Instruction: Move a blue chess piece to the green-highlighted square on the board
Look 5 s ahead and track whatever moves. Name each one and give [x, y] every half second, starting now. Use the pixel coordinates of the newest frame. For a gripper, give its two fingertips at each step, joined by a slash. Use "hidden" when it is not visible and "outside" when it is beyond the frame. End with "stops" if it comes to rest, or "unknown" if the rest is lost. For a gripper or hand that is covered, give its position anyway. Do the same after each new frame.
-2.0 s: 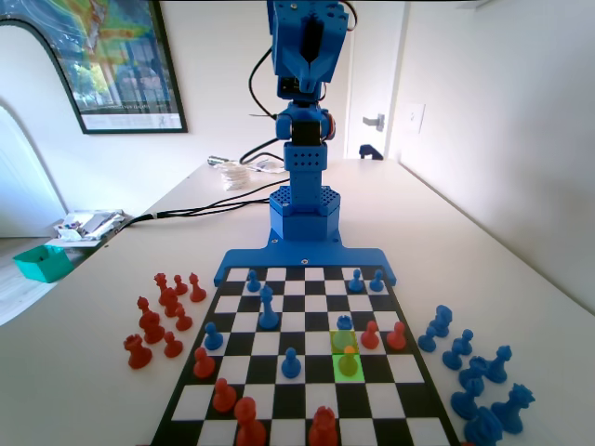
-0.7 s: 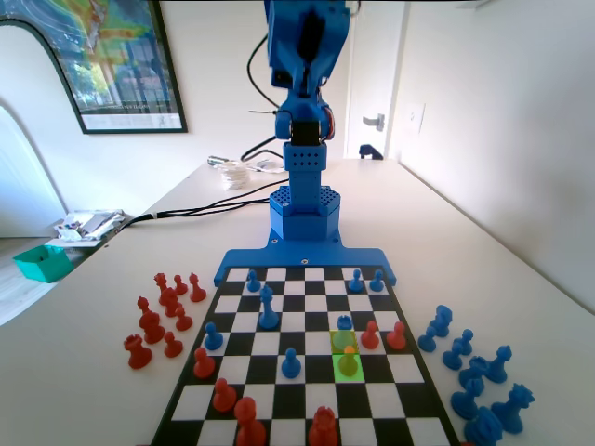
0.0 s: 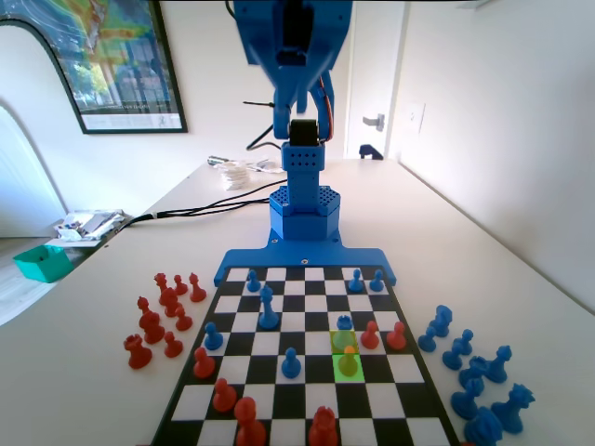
red pawn: [348, 361] [348, 361] [348, 361] [348, 361] [348, 361] [348, 361] [348, 361] [348, 361] [348, 361] [349, 362] [328, 337]
gripper: [281, 156]/[294, 156] [292, 271]/[313, 271] [315, 335]/[337, 335] [331, 352]/[351, 352] [340, 367]/[359, 366] [347, 367]/[366, 364] [338, 367]/[357, 365] [337, 369]/[355, 367] [339, 376]/[354, 373] [341, 379]/[344, 379] [338, 370]/[341, 369]

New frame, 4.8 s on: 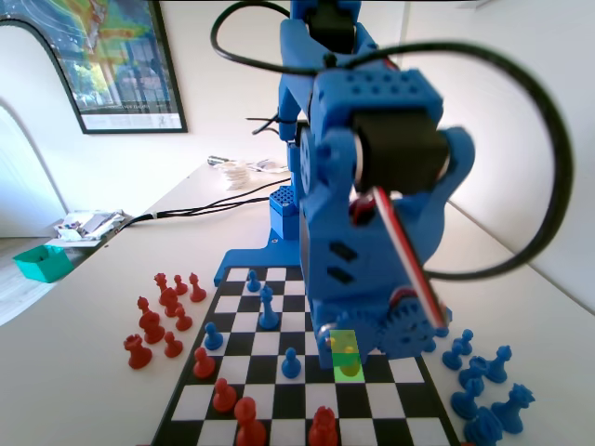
red pawn: [351, 361] [283, 289] [151, 242] [109, 259] [111, 285] [118, 303] [128, 308] stops
gripper: [341, 379]/[344, 378] [284, 314]/[288, 314] [159, 257]/[161, 257] [114, 269]/[115, 270] [102, 293]/[103, 294] [114, 317]/[114, 318] [127, 318]/[130, 322] [142, 307]/[148, 311] [118, 263]/[127, 265] [186, 262]/[201, 265] [298, 306]/[314, 307]

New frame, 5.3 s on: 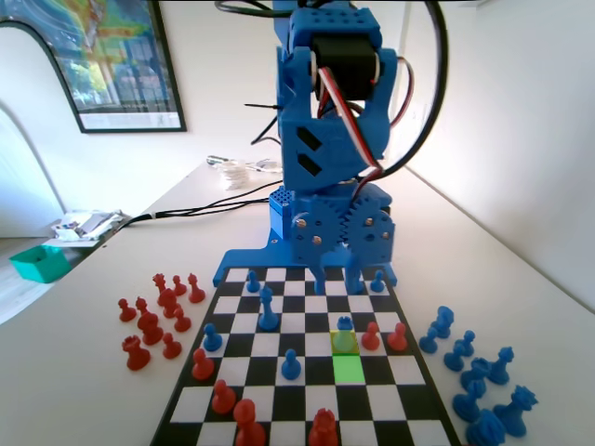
blue rook: [344, 334] [344, 334] [344, 334] [344, 334] [344, 334] [344, 337] [343, 343] [342, 348] [344, 356] [346, 359] [348, 360]
gripper: [324, 316]/[342, 316] [335, 340]/[354, 338] [337, 348]/[355, 345] [334, 350]/[351, 347] [333, 350]/[350, 347] [334, 357]/[351, 355] [335, 357]/[342, 356] [334, 374]/[341, 373] [335, 380]/[342, 380] [336, 382]/[356, 382] [337, 387]/[380, 388]

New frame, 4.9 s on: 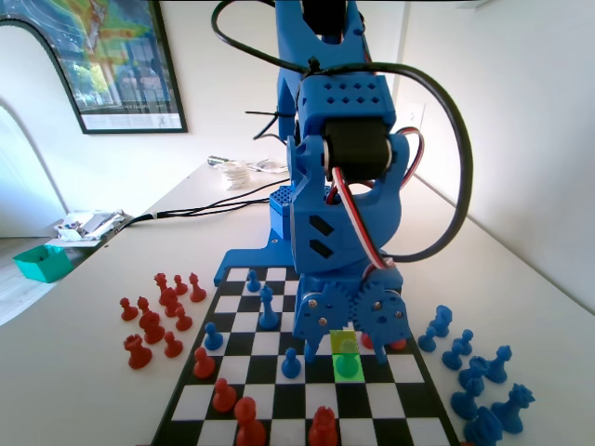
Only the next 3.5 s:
gripper: [337, 387]/[378, 388] [339, 351]/[381, 353] [334, 220]/[369, 219] [304, 146]/[324, 146] [299, 148]/[307, 148] [297, 123]/[297, 123] [298, 115]/[298, 115] [299, 115]/[299, 115]

